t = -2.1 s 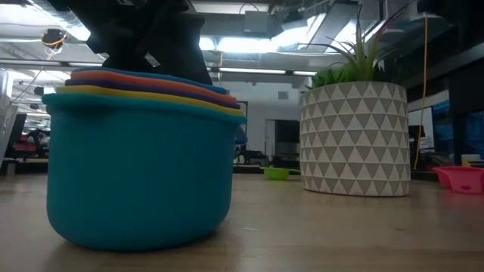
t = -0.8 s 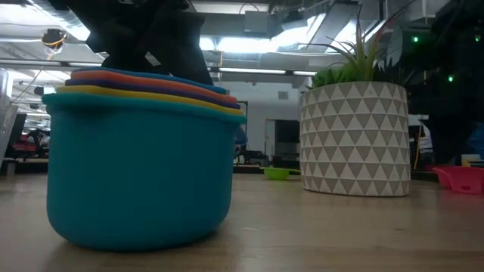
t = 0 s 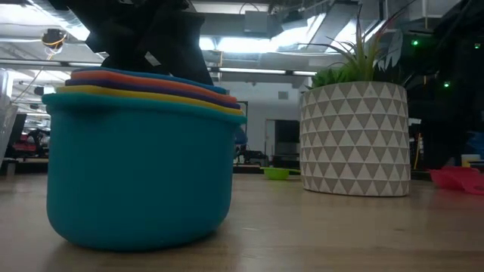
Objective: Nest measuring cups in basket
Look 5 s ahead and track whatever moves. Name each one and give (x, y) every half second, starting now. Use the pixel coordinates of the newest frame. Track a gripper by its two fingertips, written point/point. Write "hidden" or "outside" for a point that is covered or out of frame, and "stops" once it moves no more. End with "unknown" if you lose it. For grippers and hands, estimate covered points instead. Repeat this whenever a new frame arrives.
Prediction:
pink measuring cup: (458, 180) (458, 180) (456, 178) (450, 165) (431, 115) (397, 52) (388, 34) (398, 40) (408, 47) (411, 100) (409, 170)
robot's left gripper: (205, 123)/(218, 111) (205, 124)/(218, 111) (205, 124)/(218, 111) (206, 123)/(219, 110) (207, 122)/(220, 109) (207, 105)/(219, 90) (230, 27)/(240, 0) outside outside outside outside
robot's right gripper: (426, 174)/(432, 174) (426, 179)/(432, 178) (433, 184)/(435, 183) (433, 179)/(433, 179) (398, 124)/(399, 124) (360, 45)/(360, 46) outside outside outside (440, 137)/(434, 137) (442, 185)/(435, 183)

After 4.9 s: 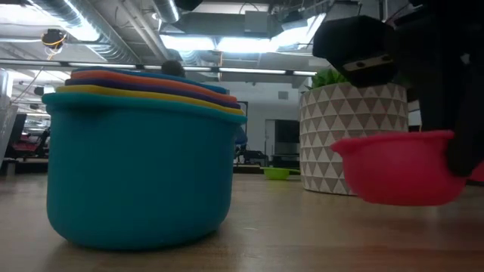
pink measuring cup: (408, 167) (412, 180) (417, 193) (418, 199) stops
robot's left gripper: outside outside outside outside outside outside outside (404, 58)/(428, 43) (393, 125)/(414, 119) (386, 163)/(407, 162) (368, 176)/(387, 177)
robot's right gripper: (443, 184)/(435, 183) outside/(442, 185) outside/(438, 175) outside outside outside/(475, 110) outside/(482, 110) outside/(482, 109) outside/(482, 106) stops

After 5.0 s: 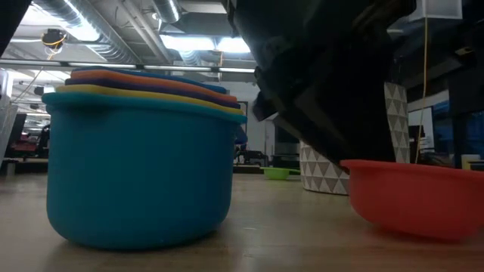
pink measuring cup: (418, 199) (394, 202) (397, 162) (445, 2) hidden (266, 6) (214, 17) (147, 34) (159, 42) (163, 52) (151, 55)
robot's left gripper: (368, 176)/(387, 177) (345, 189)/(357, 190) (365, 177)/(368, 177) outside outside outside (108, 34)/(110, 33) (108, 63)/(110, 63) (130, 69)/(132, 69) (126, 82)/(130, 81) (112, 84)/(120, 82)
robot's right gripper: outside/(482, 106) outside/(482, 106) outside/(482, 106) outside/(482, 104) outside/(482, 102) outside/(482, 99) outside/(482, 99) outside/(482, 95) stops

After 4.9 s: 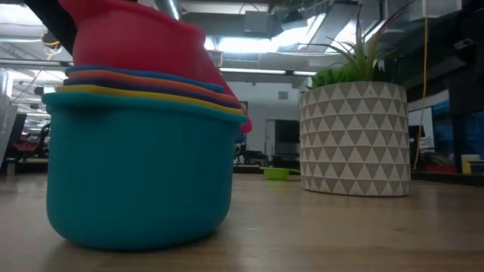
pink measuring cup: (148, 56) (160, 50) (157, 51) (157, 91) (157, 101) stops
robot's left gripper: (112, 84)/(121, 82) (121, 81)/(130, 78) (116, 82)/(125, 79) (124, 90)/(153, 82) (210, 27)/(235, 12) (263, 45)/(271, 39) (270, 78)/(274, 77) (272, 115)/(275, 115) (268, 152)/(271, 152) (268, 166)/(272, 167) (264, 174)/(268, 174)
robot's right gripper: outside/(482, 92) outside/(482, 92) outside/(482, 92) outside/(482, 92) outside/(482, 92) outside (480, 71)/(448, 74) (446, 54)/(425, 59) (421, 48)/(407, 52) (416, 51)/(403, 54) (416, 51)/(403, 54)

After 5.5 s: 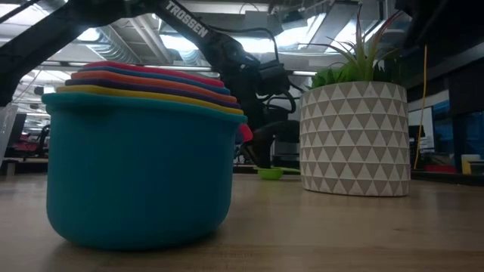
pink measuring cup: (157, 101) (157, 101) (157, 101) (157, 101) (157, 101) (157, 101) (157, 101) (155, 101) (149, 100) (146, 99) (137, 98)
green measuring cup: (274, 173) (268, 150) (259, 117) hidden (259, 2) (193, 22) (160, 49) (165, 61) (164, 66) (155, 66) (143, 71)
teal measuring cup with nested colorful cups: (142, 160) (142, 160) (142, 160) (142, 160) (142, 160) (142, 160) (142, 160) (140, 160) (135, 160) (135, 160) (127, 160)
robot's left gripper: (266, 173)/(266, 173) (263, 157)/(263, 157) (241, 85)/(241, 85) (226, 24)/(226, 24) outside (121, 31)/(123, 31) (128, 65)/(130, 64) (121, 92)/(126, 90) (124, 94)/(136, 90) (115, 95)/(147, 85) (109, 94)/(141, 83)
robot's right gripper: (417, 52)/(403, 55) (421, 28)/(409, 36) (404, 7)/(391, 17) (407, 14)/(391, 24) (413, 11)/(394, 22) (412, 15)/(393, 26) stops

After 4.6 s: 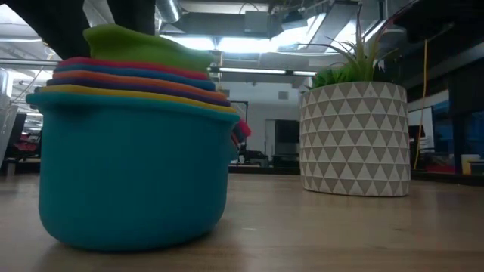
pink measuring cup: (145, 98) (135, 98) (129, 98) stops
green measuring cup: (153, 66) (140, 73) (134, 80) (135, 88) stops
teal measuring cup with nested colorful cups: (135, 160) (125, 160) (119, 160) stops
robot's left gripper: (111, 94)/(143, 84) (106, 90)/(138, 80) (100, 87)/(132, 77) (93, 32)/(123, 20) (156, 61)/(174, 52) (147, 79)/(179, 64) (142, 84)/(184, 63) (183, 67)/(225, 38) (159, 12)/outside (127, 33)/(142, 16) (136, 104)/(152, 59)
robot's right gripper: (412, 16)/(393, 27) (412, 17)/(394, 27) (412, 17)/(394, 27) (413, 22)/(394, 32) stops

